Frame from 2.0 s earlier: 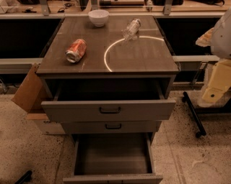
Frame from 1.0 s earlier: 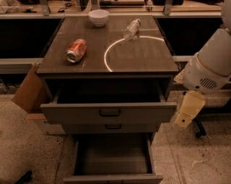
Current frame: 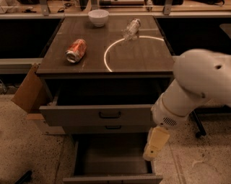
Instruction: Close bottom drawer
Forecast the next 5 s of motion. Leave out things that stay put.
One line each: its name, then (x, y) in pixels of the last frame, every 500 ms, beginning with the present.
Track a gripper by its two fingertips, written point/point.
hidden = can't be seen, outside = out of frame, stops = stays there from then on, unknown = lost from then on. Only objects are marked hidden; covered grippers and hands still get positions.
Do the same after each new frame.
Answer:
robot gripper with yellow fingers: (148, 159)/(147, 156) (138, 172)/(137, 169) (136, 176)/(134, 173) (131, 181)/(129, 179) (124, 183)/(122, 183) (122, 183)/(120, 183) (120, 183)/(118, 183) (121, 183)/(119, 183) (122, 183)/(121, 183) (124, 183)/(123, 183) (126, 183)/(126, 183)

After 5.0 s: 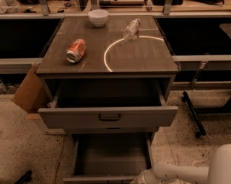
gray drawer with black handle: (113, 160) (113, 159) (113, 157) (113, 156) (113, 154) (113, 152) (113, 149) (113, 147) (113, 145) (113, 144) (113, 143)
robot gripper with yellow fingers: (126, 183)/(126, 183) (127, 181)/(127, 180) (128, 178)/(128, 176) (129, 174)/(129, 172) (130, 171)/(130, 168) (130, 167)/(131, 165) (131, 161)/(131, 158) (130, 156)/(131, 154) (129, 152)/(130, 150) (129, 149)/(129, 147) (130, 147)/(130, 144)

